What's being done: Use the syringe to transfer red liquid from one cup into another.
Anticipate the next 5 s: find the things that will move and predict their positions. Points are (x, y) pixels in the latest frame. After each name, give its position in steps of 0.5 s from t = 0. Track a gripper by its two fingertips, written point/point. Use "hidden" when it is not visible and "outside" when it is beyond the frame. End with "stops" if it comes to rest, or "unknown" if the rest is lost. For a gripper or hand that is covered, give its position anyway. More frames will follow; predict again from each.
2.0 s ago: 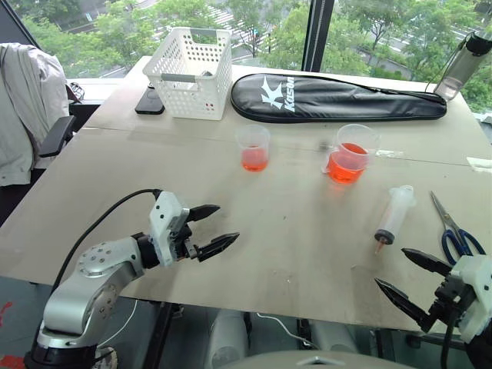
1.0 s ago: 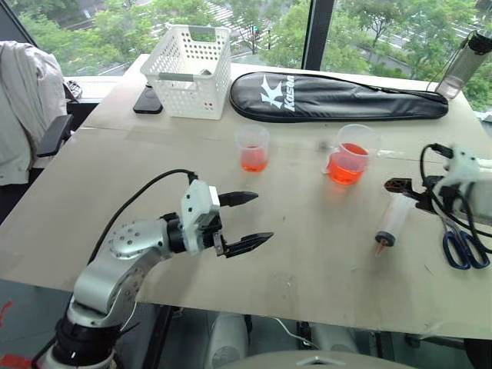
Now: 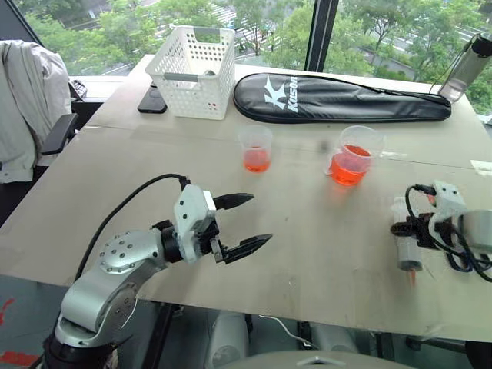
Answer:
clear plastic syringe: (406, 237) (411, 117) (367, 77) (372, 100) (367, 116) (362, 119) (358, 119) stops
left gripper: (254, 196)/(272, 235) (264, 179)/(279, 217) (255, 146)/(277, 178) (255, 89)/(284, 117) (285, 63)/(312, 90) (327, 54)/(354, 78) (344, 57)/(371, 81) (364, 68)/(370, 72) stops
right gripper: (390, 230)/(396, 226) (386, 125)/(407, 114) (354, 67)/(380, 66) (359, 87)/(386, 89) (355, 105)/(379, 107) (351, 109)/(374, 111) (346, 111)/(370, 112) (344, 112)/(367, 113) stops

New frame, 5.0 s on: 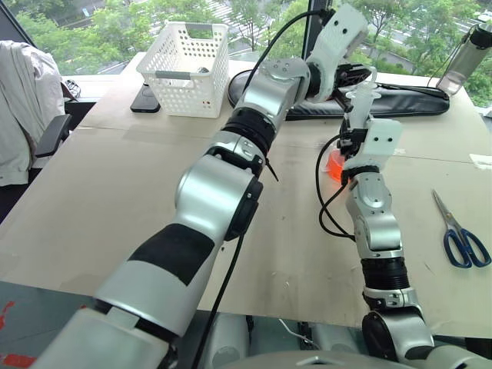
clear plastic syringe: (357, 120) (357, 118) (357, 118) (366, 113) (388, 88) (338, 40) (268, 81) (262, 96) (256, 102) (252, 97) (248, 95)
left gripper: (366, 68)/(371, 72) (367, 64)/(372, 68) (367, 62)/(373, 67) (337, 43)/(366, 64) (271, 52)/(300, 58) (194, 73)/(224, 75) (168, 64)/(204, 70) (183, 48)/(220, 61) (210, 31)/(244, 49) (226, 35)/(248, 49) (237, 36)/(244, 44)
right gripper: (344, 116)/(369, 115) (344, 116)/(369, 115) (344, 116)/(369, 115) (352, 110)/(378, 111) (374, 85)/(400, 94) (331, 18)/(360, 29) (254, 79)/(281, 78) (250, 97)/(274, 94) (243, 107)/(267, 101) (239, 102)/(263, 96) (233, 97)/(259, 91)

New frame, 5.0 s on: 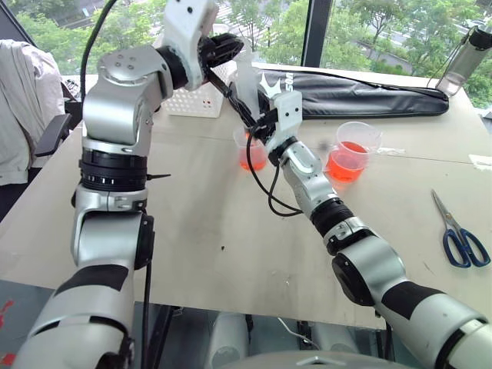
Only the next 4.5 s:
clear plastic syringe: (248, 95) (244, 102) (244, 105) (244, 87) (242, 84) (238, 83) (237, 82) (225, 108) (214, 141) (202, 175)
left gripper: (237, 36)/(244, 44) (231, 48)/(238, 55) (229, 57)/(236, 64) (201, 52)/(228, 63) (215, 81)/(242, 93) (230, 67)/(256, 79) (228, 67)/(248, 73) (222, 91)/(237, 96) (215, 122)/(225, 127) (208, 154)/(213, 158)
right gripper: (233, 97)/(259, 91) (229, 97)/(255, 94) (228, 99)/(254, 96) (226, 83)/(253, 78) (226, 82)/(251, 73) (220, 86)/(248, 72) (208, 92)/(247, 70) (235, 135)/(272, 102) (278, 187)/(305, 148) (322, 239)/(337, 194)

